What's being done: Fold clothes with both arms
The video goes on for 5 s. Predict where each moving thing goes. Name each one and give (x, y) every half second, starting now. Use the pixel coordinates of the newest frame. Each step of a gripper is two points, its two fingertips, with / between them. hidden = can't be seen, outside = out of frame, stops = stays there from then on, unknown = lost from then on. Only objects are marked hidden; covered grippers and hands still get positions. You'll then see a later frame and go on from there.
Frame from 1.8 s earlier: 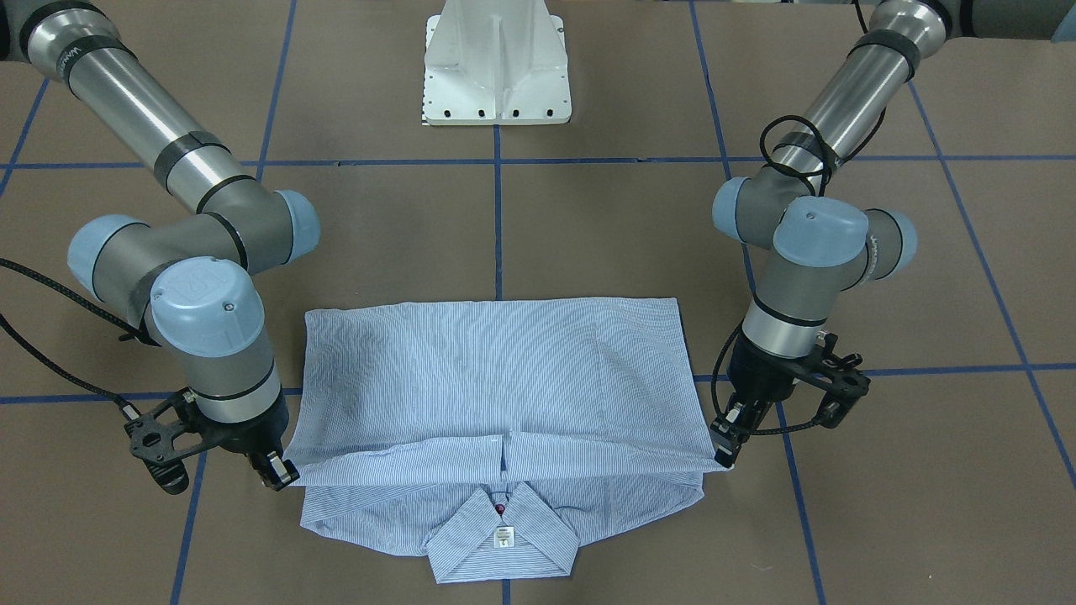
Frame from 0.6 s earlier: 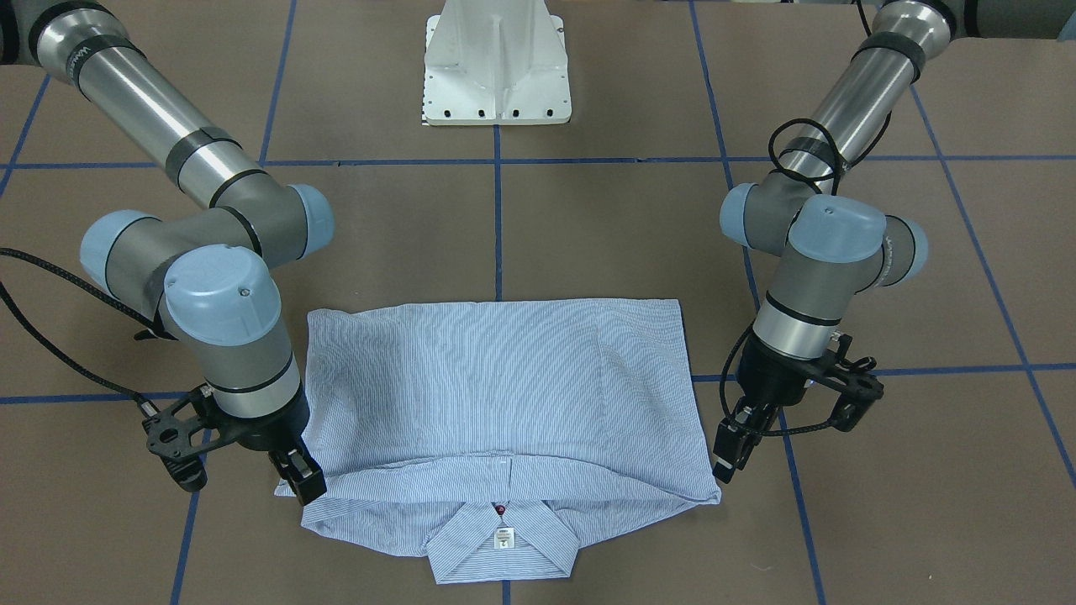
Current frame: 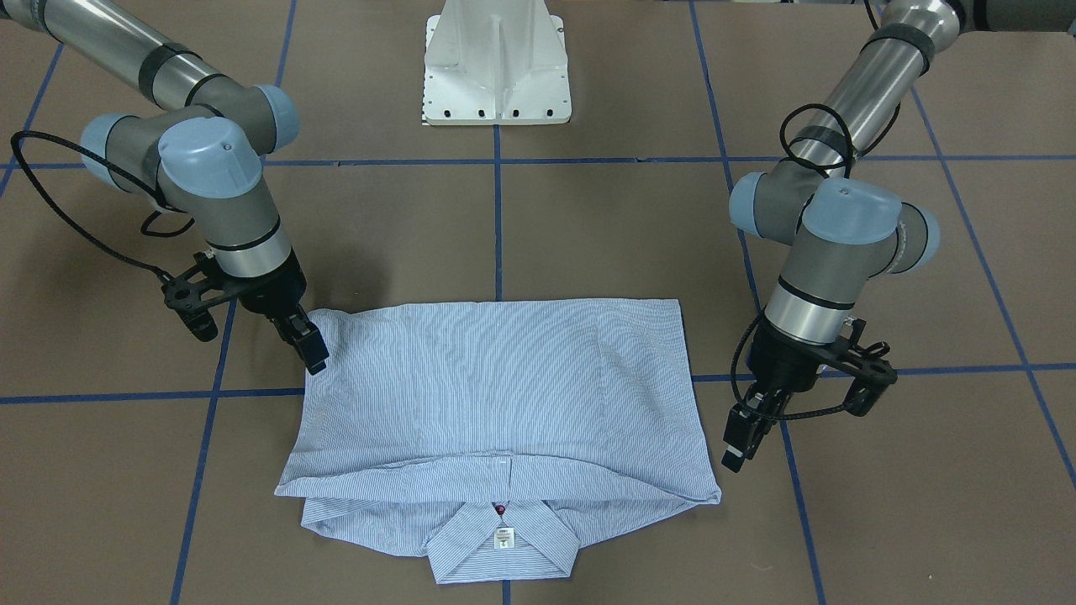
light blue striped shirt: (501, 425) (501, 425) (501, 425) (501, 425) (468, 368) (453, 322) (441, 278) (434, 249) stops
robot's left gripper: (743, 457)/(730, 468) (751, 453)/(738, 464) (758, 451)/(745, 463) (766, 444)/(754, 455) (770, 439)/(757, 450) (747, 419)/(734, 428) (683, 360)/(665, 368) (630, 276)/(606, 289) (643, 263)/(621, 278) (619, 255)/(600, 267) (613, 255)/(597, 266)
robot's right gripper: (318, 370)/(292, 339) (328, 340)/(300, 310) (330, 336)/(312, 315) (327, 323)/(326, 322) (332, 229)/(332, 228) (367, 105)/(367, 104) (388, 63)/(371, 58) (381, 123)/(343, 107) (370, 220)/(336, 197) (362, 244)/(328, 220) (359, 249)/(325, 225)

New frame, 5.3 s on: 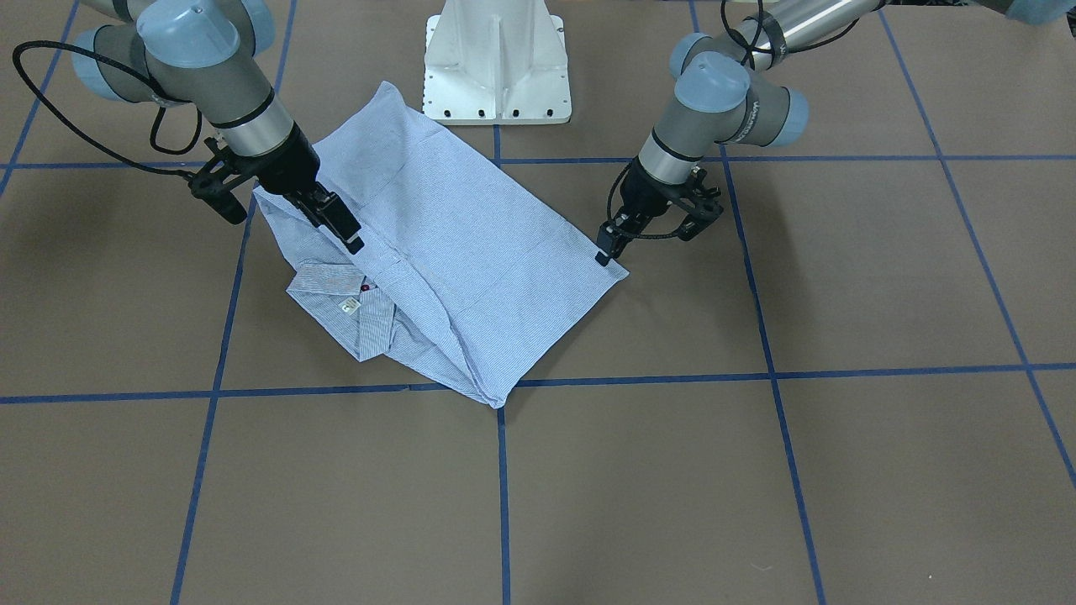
light blue striped shirt: (434, 249) (451, 272) (469, 296) (487, 320) (493, 332) (498, 343) stops
robot's left gripper: (611, 257)/(599, 265) (606, 263)/(606, 263) (615, 293)/(615, 293) (632, 410)/(632, 410) (627, 478)/(625, 479) (632, 435)/(609, 442) (689, 361)/(668, 364) (709, 353)/(688, 356) (719, 348)/(699, 351) stops
robot's right gripper: (358, 250)/(323, 226) (354, 252)/(320, 227) (353, 252)/(319, 227) (352, 252)/(318, 228) (357, 253)/(323, 229) (407, 236)/(368, 217) (451, 200)/(399, 196) (450, 192)/(394, 197) (456, 201)/(402, 207) (438, 207)/(385, 214) (382, 203)/(326, 211)

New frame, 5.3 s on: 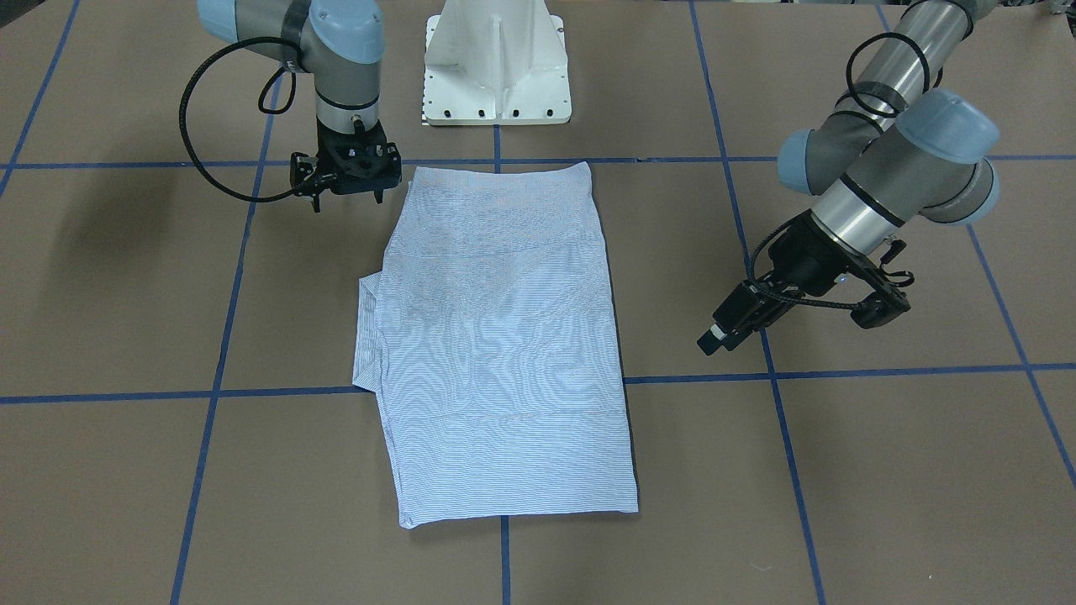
robot's right gripper: (377, 201)/(320, 210) (409, 200)/(351, 197) (438, 197)/(389, 183) (448, 199)/(404, 184) (441, 209)/(406, 188) (431, 215)/(405, 191) (429, 212)/(403, 187) (425, 209)/(399, 185) (426, 205)/(403, 183) (423, 199)/(412, 188) (419, 189)/(418, 188)

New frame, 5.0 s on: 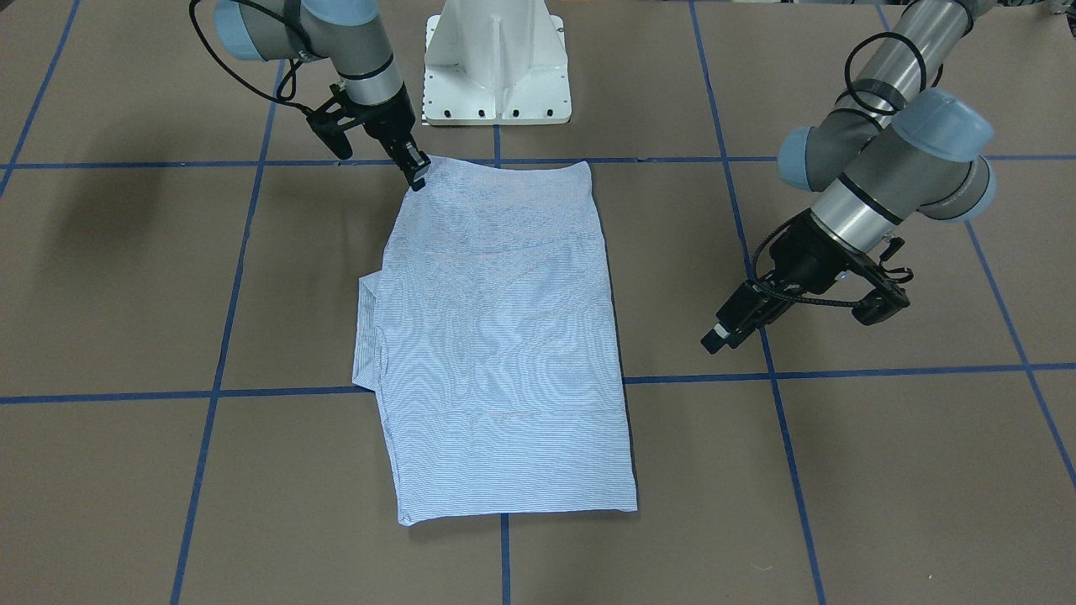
light blue striped shirt: (501, 346) (500, 342) (500, 339) (499, 338) (498, 333) (496, 326) (495, 318) (490, 335) (488, 356) (498, 383) (501, 402)
robot's left gripper: (725, 343)/(705, 347) (669, 262)/(652, 266) (607, 198)/(590, 205) (590, 181)/(574, 188) (583, 174)/(572, 179) (574, 171)/(573, 171) (563, 140)/(563, 140) (574, 155)/(573, 155) (590, 249)/(589, 250) (615, 310)/(614, 310) (625, 370)/(624, 371)
robot's right gripper: (419, 189)/(417, 188) (413, 184)/(412, 183) (413, 183)/(412, 182) (413, 182)/(412, 181) (413, 182)/(412, 181) (412, 182)/(410, 181) (405, 163)/(404, 162) (387, 187)/(386, 186) (372, 261)/(371, 259) (403, 338)/(402, 336) (411, 392)/(409, 390)

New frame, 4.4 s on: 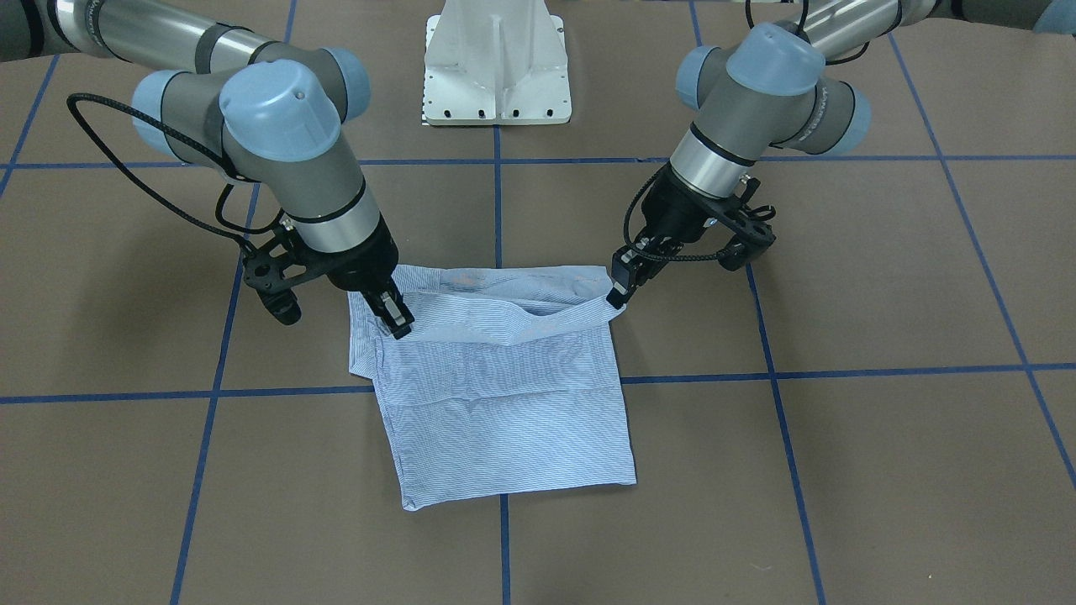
light blue striped shirt: (498, 382) (501, 400) (504, 418) (503, 428) stops
robot's left gripper: (614, 305)/(613, 305) (624, 363)/(623, 364) (630, 419)/(629, 420) (625, 462)/(625, 462) (675, 489)/(652, 510) (720, 450)/(691, 464) (849, 395)/(809, 387) (1020, 352)/(967, 336) outside outside outside
robot's right gripper: (402, 331)/(400, 329) (411, 388)/(409, 386) (410, 419)/(408, 417) (405, 450)/(397, 440) (386, 492)/(347, 443) (371, 482)/(326, 432) (250, 453)/(193, 423) (78, 400)/(10, 390) outside outside outside

